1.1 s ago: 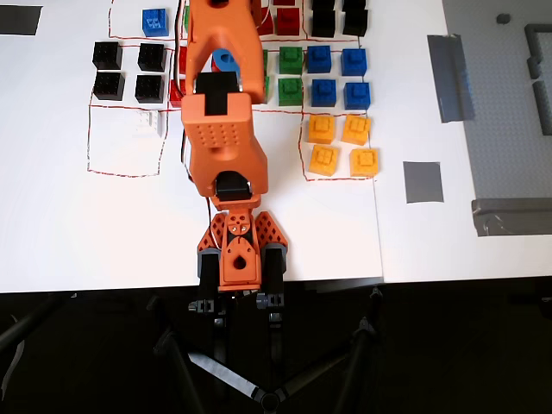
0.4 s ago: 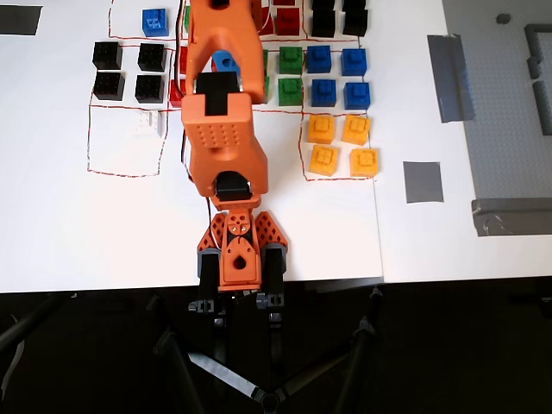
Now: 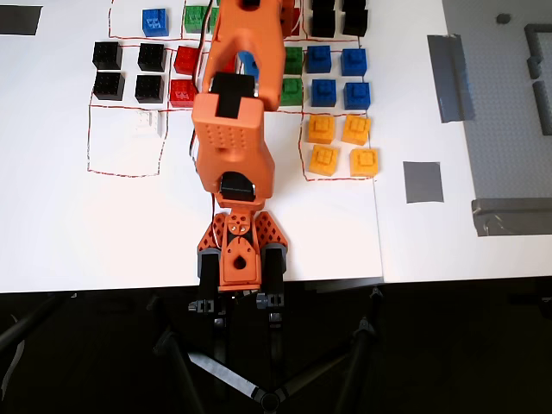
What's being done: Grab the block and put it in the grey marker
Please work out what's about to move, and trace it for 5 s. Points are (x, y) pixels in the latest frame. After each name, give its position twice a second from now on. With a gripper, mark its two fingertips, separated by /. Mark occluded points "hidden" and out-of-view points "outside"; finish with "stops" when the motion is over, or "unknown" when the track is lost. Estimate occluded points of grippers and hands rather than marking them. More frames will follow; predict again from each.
yellow block: (364, 162) (364, 162) (364, 162) (364, 162) (364, 163) (364, 164) (363, 166) (362, 168) hidden hidden (424, 181)
orange and blue gripper: (254, 79)/(231, 77) (311, 108)/(290, 94) (364, 144)/(348, 118) (380, 160)/(365, 130) (369, 170)/(356, 142) (368, 174)/(355, 147) (366, 179)/(355, 152) (363, 183)/(353, 156) (384, 183)/(376, 156) (428, 179)/(421, 153) (422, 196)/(416, 169)

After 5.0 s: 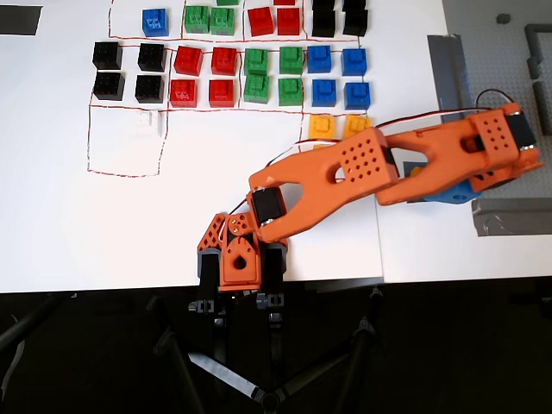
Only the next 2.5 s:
orange and blue gripper: (422, 198)/(416, 170) (423, 199)/(416, 169) (471, 194)/(464, 162) (384, 119)/(363, 95) (248, 81)/(217, 79) (229, 81)/(201, 84)

